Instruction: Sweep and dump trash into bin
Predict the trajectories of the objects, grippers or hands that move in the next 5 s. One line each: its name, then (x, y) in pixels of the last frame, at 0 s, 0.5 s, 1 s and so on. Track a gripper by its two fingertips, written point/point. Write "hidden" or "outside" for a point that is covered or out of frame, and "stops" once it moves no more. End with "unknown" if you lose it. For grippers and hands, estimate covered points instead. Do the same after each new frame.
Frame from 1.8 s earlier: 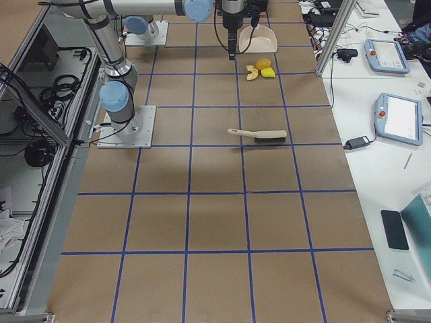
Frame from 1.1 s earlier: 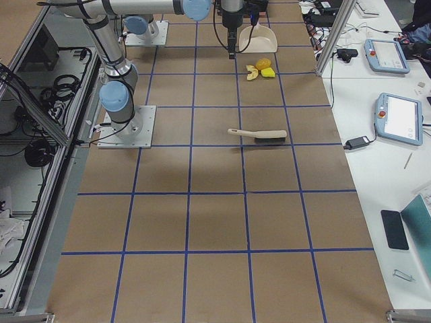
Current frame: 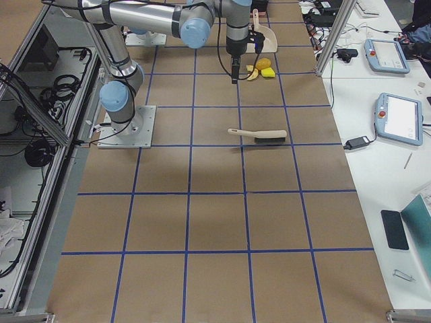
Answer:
robot's left gripper: outside outside outside/(242, 1) (261, 9)/(247, 9) (262, 14)/(249, 13) (262, 18)/(249, 17) (261, 19)/(250, 18) (261, 20)/(250, 19) (258, 21)/(252, 21) stops
robot's right gripper: (236, 71)/(235, 85) (237, 90)/(238, 105) (236, 107)/(239, 122) (236, 114)/(239, 129) (235, 123)/(238, 139) (234, 127)/(236, 142) (236, 127)/(237, 141) (236, 129)/(237, 139) (236, 129)/(237, 139) (239, 130)/(240, 136) (239, 131)/(239, 135)

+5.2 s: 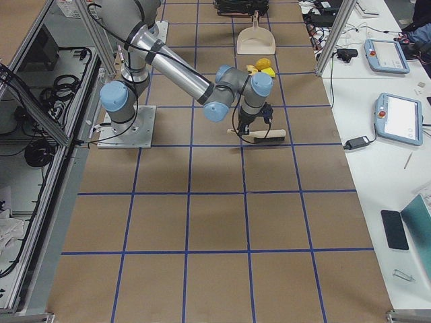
cream hand brush with black bristles: (261, 135) (261, 135) (261, 135) (261, 135) (261, 130) (263, 118) (264, 105) (264, 94) (262, 85) (259, 77) (258, 69)
yellow sponge piece: (268, 73) (268, 73) (268, 73) (268, 73) (268, 73) hidden hidden hidden hidden (268, 71) (265, 63)
pale curved bread piece: (252, 73) (252, 73) (252, 73) (252, 73) (252, 73) hidden hidden hidden hidden (252, 70) (250, 63)
robot's right gripper: (239, 131)/(239, 135) (239, 130)/(239, 136) (239, 128)/(239, 138) (238, 129)/(239, 138) (238, 131)/(238, 136) (242, 123)/(243, 127) (245, 102)/(245, 106) (244, 84)/(243, 88) (241, 77)/(241, 81) (237, 72)/(237, 76) (237, 67)/(236, 71)

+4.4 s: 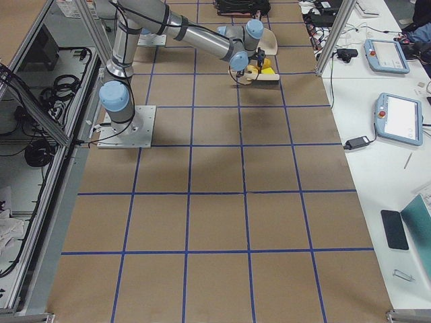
cream hand brush with black bristles: (259, 78) (258, 70) (257, 63) (256, 55) (256, 46) (259, 40) (261, 33) (270, 52) (271, 78) (270, 106) (270, 125)
beige dustpan: (258, 40) (258, 40) (258, 40) (258, 40) (258, 40) (258, 40) (258, 40) (258, 39) (260, 32) (263, 23) (264, 17)
orange oval lump: (263, 64) (261, 59) (259, 53) (257, 47) (256, 43) (256, 43) (256, 44) (257, 41) (258, 33) (259, 23) (260, 16)
yellow sponge piece: (268, 72) (266, 64) (263, 57) (264, 51) (266, 48) (266, 48) (267, 48) (267, 47) (268, 38) (269, 28) (270, 22)
pale curved bread piece: (252, 71) (250, 64) (248, 57) (246, 50) (245, 46) (246, 46) (246, 46) (247, 44) (248, 37) (250, 29) (251, 24)
robot's left gripper: (260, 22)/(255, 22) (260, 22)/(255, 22) (260, 22)/(255, 22) (260, 22)/(255, 22) (260, 22)/(255, 22) (260, 22)/(255, 22) (260, 22)/(255, 22) (261, 21)/(256, 21) (261, 21)/(256, 21) (261, 14)/(256, 15) outside
robot's right gripper: (238, 73)/(238, 76) (236, 68)/(236, 72) (238, 59)/(237, 62) (236, 50)/(235, 53) (234, 36)/(233, 40) (236, 26)/(234, 29) (239, 24)/(238, 27) (247, 42)/(246, 45) (252, 78)/(251, 82) (250, 109)/(250, 113) (246, 124)/(247, 128)

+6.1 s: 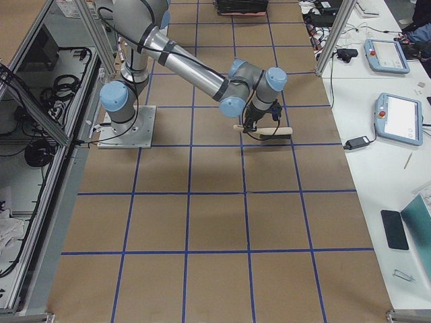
robot's right gripper: (244, 128)/(244, 133) (243, 131)/(243, 136) (243, 132)/(243, 136) (242, 131)/(242, 135) (241, 131)/(241, 136) (241, 132)/(242, 137) (243, 125)/(243, 141) (247, 117)/(249, 133) (251, 102)/(252, 118) (249, 73)/(253, 87) (245, 58)/(249, 73)

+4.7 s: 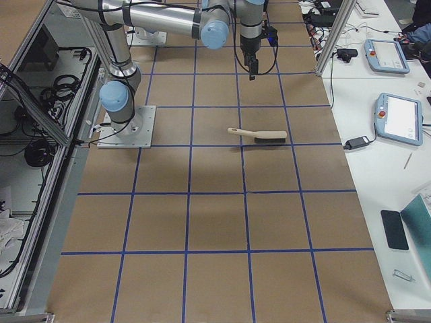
beige dustpan: hidden hidden hidden hidden hidden hidden hidden hidden hidden (264, 20) (261, 30)
robot's left gripper: outside outside outside outside outside outside outside outside outside (263, 3)/(258, 3) (262, 16)/(257, 16)
robot's right gripper: (247, 66)/(252, 80) (243, 55)/(247, 70) (241, 52)/(245, 66) (239, 52)/(243, 67) stops

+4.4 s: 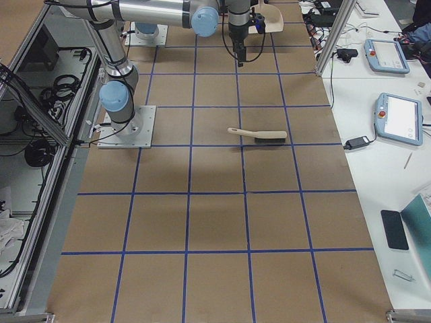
beige dustpan: (264, 18) (262, 28) (259, 38) (258, 39) stops
robot's left gripper: outside (263, 15)/(258, 14) (261, 20)/(256, 19) (260, 22)/(255, 21) (262, 21)/(254, 20) (267, 9)/(256, 9) outside outside outside outside outside

